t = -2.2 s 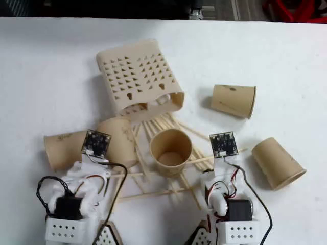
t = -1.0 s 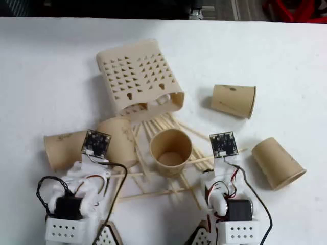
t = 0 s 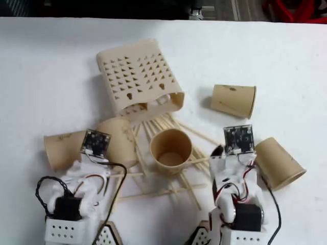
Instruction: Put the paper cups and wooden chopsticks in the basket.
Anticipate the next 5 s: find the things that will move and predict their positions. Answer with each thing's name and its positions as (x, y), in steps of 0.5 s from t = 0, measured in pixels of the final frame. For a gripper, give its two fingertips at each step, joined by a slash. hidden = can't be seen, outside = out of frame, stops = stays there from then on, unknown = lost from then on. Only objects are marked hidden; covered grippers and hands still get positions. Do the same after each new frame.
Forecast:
beige perforated basket: (139, 82) (139, 82) (139, 81) (137, 78) (132, 73) (130, 73) (130, 73) (128, 71) (130, 72) (141, 74) (157, 69)
right gripper: (220, 146)/(227, 146) (199, 124)/(207, 121) (177, 108)/(187, 102) (163, 100)/(172, 93) (161, 92)/(170, 85) (162, 84)/(172, 79) (160, 89)/(176, 72) (155, 90)/(170, 71) (154, 86)/(164, 75) (162, 82)/(170, 75) (173, 73)/(180, 67)

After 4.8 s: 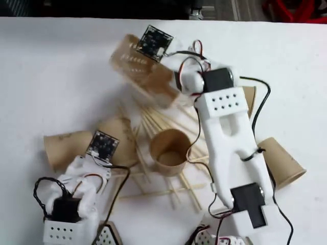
beige perforated basket: (151, 70) (166, 67) (182, 64) (184, 62) (186, 60) (186, 60) (183, 68) (180, 73) (180, 71) stops
right gripper: (169, 77)/(176, 70) (178, 68)/(186, 62) (188, 59)/(196, 53) (173, 55)/(183, 47) (156, 61)/(173, 38) (156, 65)/(173, 43) (157, 70)/(168, 54) (160, 74)/(167, 61) (168, 71)/(177, 58) (197, 79)/(212, 67) (245, 100)/(268, 93)

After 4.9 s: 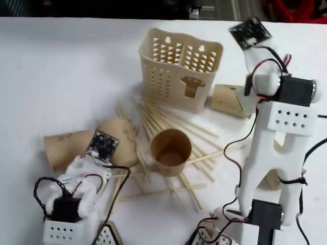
brown paper cup: (234, 101) (234, 101) (233, 96) (248, 89) (264, 81) (245, 54) (227, 35) (212, 42) (201, 48) (199, 51) (198, 54)
right gripper: (245, 98)/(268, 92) (243, 106)/(268, 99) (240, 106)/(255, 101) (255, 98)/(267, 92) (270, 90)/(279, 84) (245, 67)/(255, 60) (224, 49)/(233, 41) (216, 52)/(224, 40) (212, 54)/(220, 41) (208, 57)/(220, 45) (206, 62)/(221, 48)

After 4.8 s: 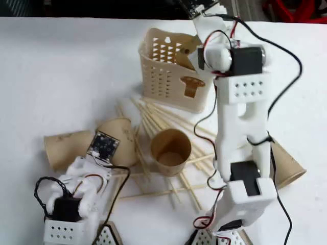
brown paper cup: (198, 53) (198, 56) (198, 59) (198, 62) stops
brown paper cup: (278, 164) (278, 164) (278, 164) (278, 164) (278, 163) (277, 162) (276, 160) (280, 150) (282, 151) stops
left gripper: (96, 171)/(101, 175) (96, 171)/(101, 175) (96, 171)/(101, 175) (96, 171)/(101, 175) (96, 171)/(101, 175) (96, 171)/(101, 175) (96, 171)/(101, 175) (94, 171)/(100, 174) (73, 140)/(84, 147) (62, 138)/(77, 144) (53, 145)/(73, 149)
right gripper: (200, 60)/(215, 47) (216, 64)/(232, 50) (231, 67)/(249, 54) (246, 70)/(266, 57) (255, 106)/(275, 98) (264, 141)/(284, 140) (271, 168)/(289, 171) (273, 160)/(286, 162) stops

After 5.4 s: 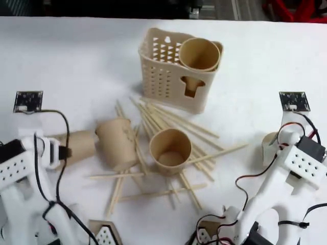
brown paper cup: (282, 152) (288, 150) (294, 149) (280, 119) (252, 70) (224, 42) (204, 49) (200, 56) stops
brown paper cup: (68, 150) (62, 142) (56, 135) (48, 129) (41, 125) (36, 122) (36, 122) (31, 117) (40, 90) (83, 44) (112, 87)
brown paper cup: (118, 143) (118, 143) (118, 143) (118, 143) (118, 143) (118, 143) (118, 143) (118, 143) (118, 143) (118, 143) (108, 147)
left gripper: (46, 151)/(71, 153) (46, 148)/(63, 151) (45, 146)/(55, 149) (41, 144)/(48, 147) (35, 143)/(42, 147) (32, 143)/(38, 146) (32, 143)/(38, 146) (27, 140)/(34, 143) (34, 115)/(43, 118) (69, 61)/(79, 66) (109, 61)/(119, 68)
right gripper: (275, 160)/(286, 161) (277, 157)/(289, 157) (280, 154)/(291, 154) (267, 128)/(277, 125) (244, 87)/(253, 81) (219, 59)/(227, 51) (200, 58)/(210, 48) (204, 70)/(219, 59) (222, 94)/(238, 86) (241, 118)/(257, 117) (244, 124)/(261, 125)

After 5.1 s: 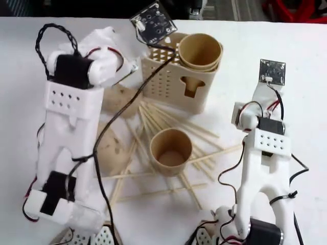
brown paper cup: (171, 152) (171, 152) (171, 152) (171, 152) (171, 152) (170, 151) (172, 135) (190, 71) (196, 31) (198, 37) hidden
left gripper: (118, 64)/(127, 71) (81, 71)/(97, 86) (79, 84)/(100, 98) (78, 90)/(96, 106) (76, 96)/(93, 113) (74, 106)/(91, 128) (77, 111)/(92, 138) (64, 111)/(88, 128) (62, 116)/(88, 131) (53, 119)/(80, 129) (37, 122)/(65, 129)
right gripper: (244, 124)/(261, 125) (244, 124)/(261, 125) (240, 124)/(259, 124) (214, 134)/(232, 131) (188, 145)/(205, 138) (184, 147)/(192, 143) (184, 133)/(192, 130) (208, 66)/(218, 64) (215, 24)/(224, 23) (205, 38)/(217, 35) (177, 56)/(195, 48)

